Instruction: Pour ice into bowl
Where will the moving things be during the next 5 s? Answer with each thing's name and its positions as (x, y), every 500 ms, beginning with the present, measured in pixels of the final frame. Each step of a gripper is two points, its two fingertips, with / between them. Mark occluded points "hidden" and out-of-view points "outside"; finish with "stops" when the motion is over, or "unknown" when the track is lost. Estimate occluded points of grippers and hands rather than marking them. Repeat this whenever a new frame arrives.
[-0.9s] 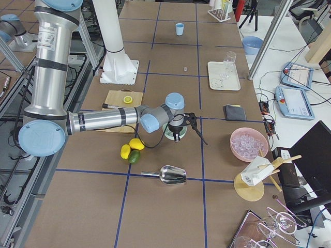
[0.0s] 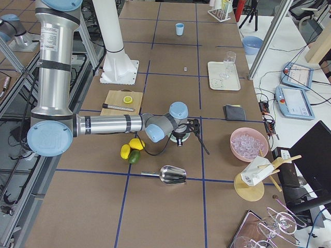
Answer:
robot's right gripper: (179, 142)/(179, 142) (178, 132)/(179, 141) (179, 131)/(181, 145) (181, 139)/(185, 155) (171, 148)/(173, 166) (170, 155)/(170, 174) (173, 162)/(174, 181) (174, 164)/(175, 183) (174, 161)/(176, 180) (175, 161)/(176, 180) (178, 160)/(177, 179)

